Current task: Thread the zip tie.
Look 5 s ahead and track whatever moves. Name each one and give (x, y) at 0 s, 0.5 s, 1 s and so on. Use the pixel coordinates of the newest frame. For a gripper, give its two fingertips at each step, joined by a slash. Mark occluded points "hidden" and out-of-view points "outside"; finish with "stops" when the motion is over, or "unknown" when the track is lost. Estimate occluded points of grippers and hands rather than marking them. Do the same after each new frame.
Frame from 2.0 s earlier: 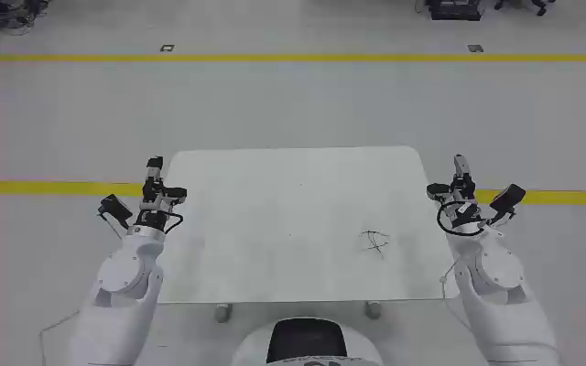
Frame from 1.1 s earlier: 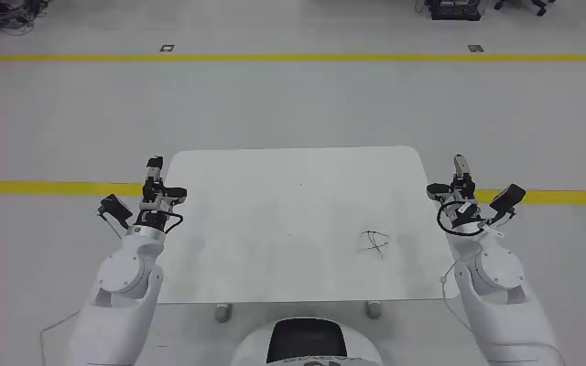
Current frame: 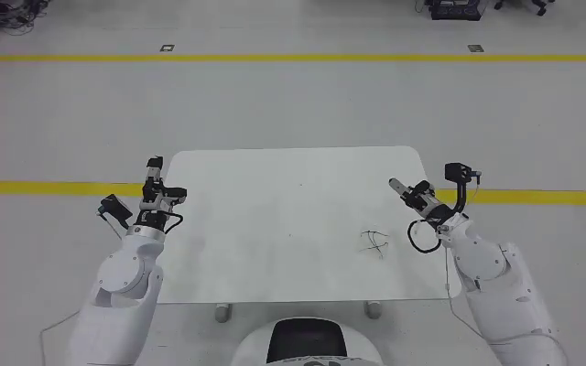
robot's right gripper: (389, 181)/(418, 188) (375, 187)/(414, 183) (363, 201)/(406, 188) (358, 207)/(400, 188) (353, 222)/(393, 204) (360, 238)/(401, 220) (354, 241)/(395, 227) (352, 241)/(393, 230) (357, 239)/(392, 232) (370, 238)/(377, 236) (373, 239)/(376, 239)

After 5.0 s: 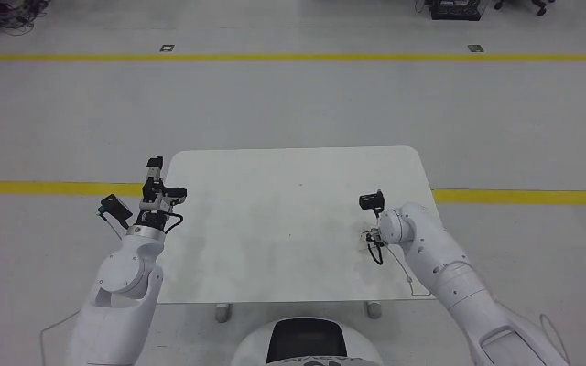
black zip tie: (375, 242) (375, 242) (375, 242) (375, 242) (375, 242) (375, 241) (377, 238) (377, 236) (375, 234) (373, 231) (371, 229)
robot's right gripper: (373, 239)/(376, 239) (374, 240)/(375, 240) (373, 240)/(376, 240) (372, 241)/(375, 240) (372, 241)/(375, 240) (373, 242)/(374, 242) (373, 237)/(374, 237) (378, 230)/(378, 230) (372, 235)/(372, 235) (371, 237)/(371, 237) (371, 220)/(371, 220)

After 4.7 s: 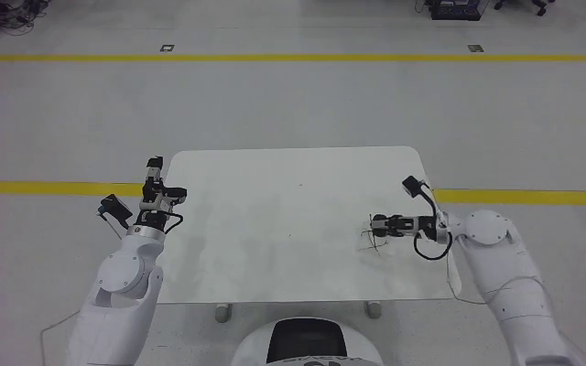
black zip tie: (373, 231) (371, 227) (368, 224) (363, 220) (361, 217) (363, 217) (367, 217) (371, 222) (365, 221) (359, 221) (356, 217)
robot's left gripper: (178, 190)/(156, 158) (178, 190)/(156, 158) (193, 192)/(181, 161) (218, 199)/(219, 170) (261, 207)/(269, 180) (261, 207)/(269, 180) (283, 215)/(293, 191) (311, 222)/(327, 201) (324, 227)/(341, 208) (333, 230)/(349, 211) (336, 238)/(352, 219)
robot's right gripper: (369, 225)/(370, 225) (371, 220)/(371, 220) (368, 216)/(368, 217) (364, 217)/(364, 217) (361, 210)/(361, 211) (361, 210)/(361, 211) (369, 209)/(369, 209) (372, 215)/(372, 215) (364, 214)/(364, 214) (360, 213)/(359, 213) (357, 210)/(357, 210)

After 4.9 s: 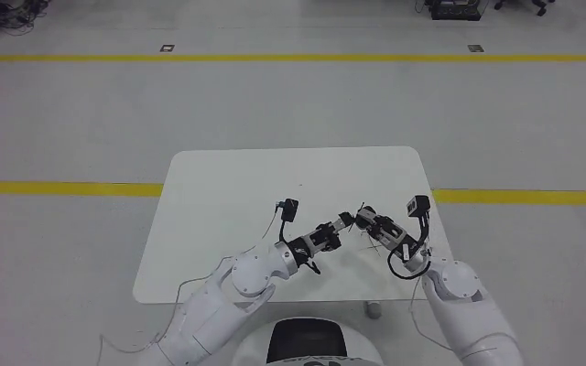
black zip tie: (356, 217) (354, 218) (352, 219) (351, 219) (349, 221) (345, 230) (341, 241) (337, 251) (338, 266) (338, 272) (338, 272)
robot's left gripper: (335, 235)/(351, 217) (339, 238)/(351, 220) (346, 232)/(350, 226) (348, 231)/(349, 228) (349, 230)/(349, 229) (340, 225)/(340, 225) (334, 235)/(334, 235) (333, 258)/(333, 257) (333, 271)/(333, 271) (330, 282)/(330, 282) (332, 283)/(332, 283)
robot's right gripper: (357, 210)/(357, 211) (356, 211)/(355, 212) (352, 213)/(352, 213) (352, 212)/(352, 212) (350, 214)/(350, 214) (355, 209)/(352, 218) (365, 207)/(357, 226) (368, 220)/(357, 240) (368, 236)/(355, 256) (357, 244)/(344, 264) (355, 252)/(339, 273)

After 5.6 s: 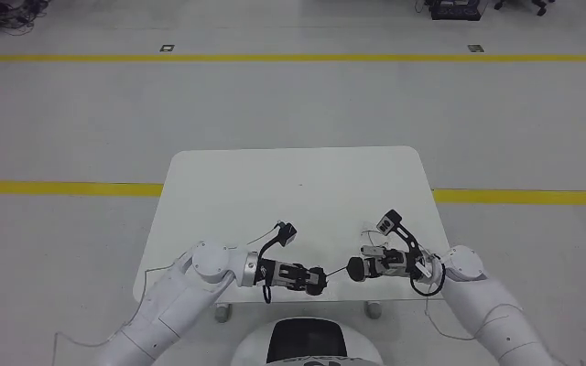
black zip tie: (337, 271) (338, 273) (338, 272) (339, 272) (339, 271) (337, 271) (335, 266) (333, 259) (333, 254) stops
robot's left gripper: (326, 282)/(326, 282) (326, 285)/(326, 285) (325, 284)/(325, 284) (325, 284)/(326, 284) (324, 283)/(326, 282) (310, 287)/(327, 274) (328, 274)/(341, 258) (332, 270)/(343, 252) (336, 269)/(341, 246) (338, 270)/(337, 242) (340, 272)/(338, 243)
robot's right gripper: (365, 249)/(348, 271) (352, 259)/(347, 266) (350, 263)/(349, 264) (350, 265)/(349, 267) (351, 266)/(351, 266) (350, 265)/(350, 265) (346, 260)/(346, 260) (342, 257)/(342, 258) (342, 251)/(342, 252) (349, 249)/(348, 250) (347, 247)/(347, 248)

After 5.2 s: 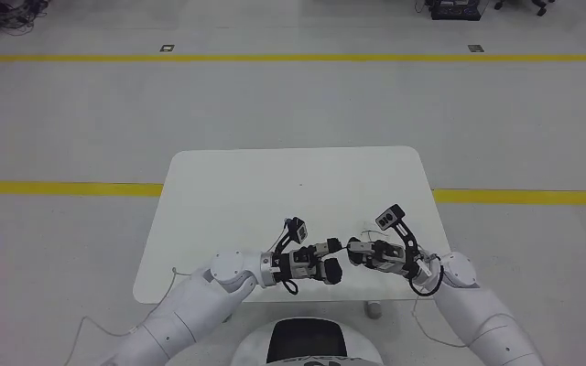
robot's left gripper: (340, 272)/(337, 243) (340, 272)/(337, 242) (338, 271)/(335, 240) (340, 267)/(340, 244) (343, 261)/(344, 250) (343, 259)/(344, 253) (343, 258)/(344, 255) (342, 257)/(343, 255) (342, 257)/(342, 257) (339, 252)/(339, 252) (339, 250)/(339, 249)
robot's right gripper: (347, 247)/(347, 247) (344, 248)/(344, 249) (344, 253)/(344, 253) (346, 255)/(346, 256) (346, 256)/(346, 256) (346, 256)/(346, 257) (344, 258)/(344, 258) (343, 258)/(343, 259) (344, 258)/(343, 259) (360, 239)/(349, 261) (364, 235)/(350, 263)

